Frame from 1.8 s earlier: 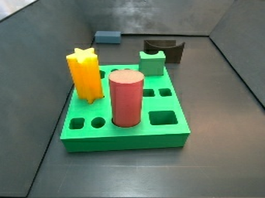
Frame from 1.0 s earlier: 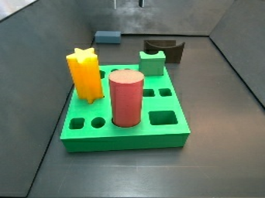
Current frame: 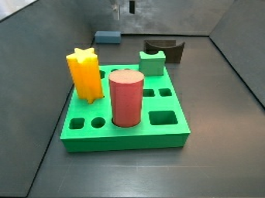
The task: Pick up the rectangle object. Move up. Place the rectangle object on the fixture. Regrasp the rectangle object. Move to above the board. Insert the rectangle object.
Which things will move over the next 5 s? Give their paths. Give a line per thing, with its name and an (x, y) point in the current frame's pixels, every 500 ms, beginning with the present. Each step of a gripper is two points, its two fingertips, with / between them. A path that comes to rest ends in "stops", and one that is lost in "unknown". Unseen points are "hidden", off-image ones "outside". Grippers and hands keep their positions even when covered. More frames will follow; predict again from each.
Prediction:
blue rectangular block: (108, 37) (108, 37) (108, 37) (108, 37) (108, 37) (108, 37) (109, 37) (110, 37) (110, 36) (111, 35) (110, 27)
gripper: (132, 14)/(119, 20) (129, 21)/(117, 27) (128, 29)/(116, 36) (124, 25)/(113, 31) (123, 23)/(112, 29) (121, 26)/(110, 32) (120, 30)/(109, 37) (113, 35)/(107, 40) (113, 34)/(108, 38) (113, 33)/(107, 37) (113, 26)/(107, 29)

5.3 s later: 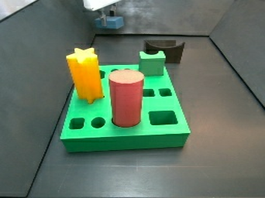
blue rectangular block: (109, 22) (109, 15) hidden hidden (117, 1) (129, 12) (139, 15) (151, 5) (159, 3) (166, 7) (166, 23)
gripper: (112, 22)/(107, 25) (113, 14)/(107, 17) (112, 5)/(106, 7) outside (121, 2)/(112, 4) (134, 12)/(122, 13) (147, 18)/(134, 18) (157, 7)/(144, 8) (167, 5)/(153, 6) (175, 6)/(162, 7) (172, 25)/(160, 25)

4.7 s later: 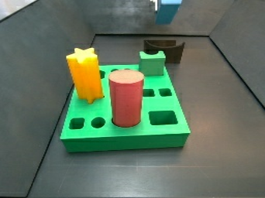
blue rectangular block: (168, 9) (165, 33) (165, 38) (164, 42) stops
gripper: (174, 13)/(161, 14) (172, 35)/(160, 35) (170, 46)/(160, 46) (177, 46)/(153, 46) (181, 30)/(155, 29) (185, 13)/(157, 11) (191, 2)/outside (190, 3)/outside (188, 2)/outside outside outside

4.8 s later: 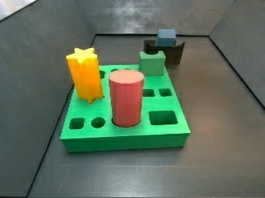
blue rectangular block: (164, 42) (164, 42) (164, 42) (164, 42) (164, 42) (164, 42) (166, 36) (170, 19) (176, 4) hidden hidden
gripper: outside outside (182, 2)/(154, 1) (177, 23)/(151, 23) (175, 39)/(151, 39) (175, 44)/(151, 45) (169, 42)/(159, 42) (175, 21)/(163, 21) outside outside outside

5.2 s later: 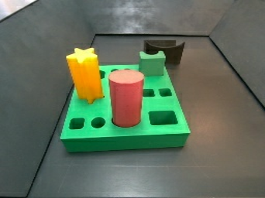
blue rectangular block: hidden hidden hidden hidden hidden hidden hidden (172, 18) (177, 32) (182, 45) (185, 59)
gripper: outside outside outside outside outside outside outside (184, 4)/(156, 10) (193, 22)/(167, 29) (188, 42)/(165, 49) (190, 62)/(168, 69)

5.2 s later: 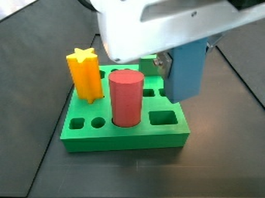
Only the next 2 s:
blue rectangular block: (185, 65) (182, 81) (177, 88) (173, 94) (167, 101)
gripper: (190, 66)/(169, 74) (187, 79)/(168, 87) (183, 87)/(165, 94) (179, 94)/(161, 100) (176, 98)/(156, 101)

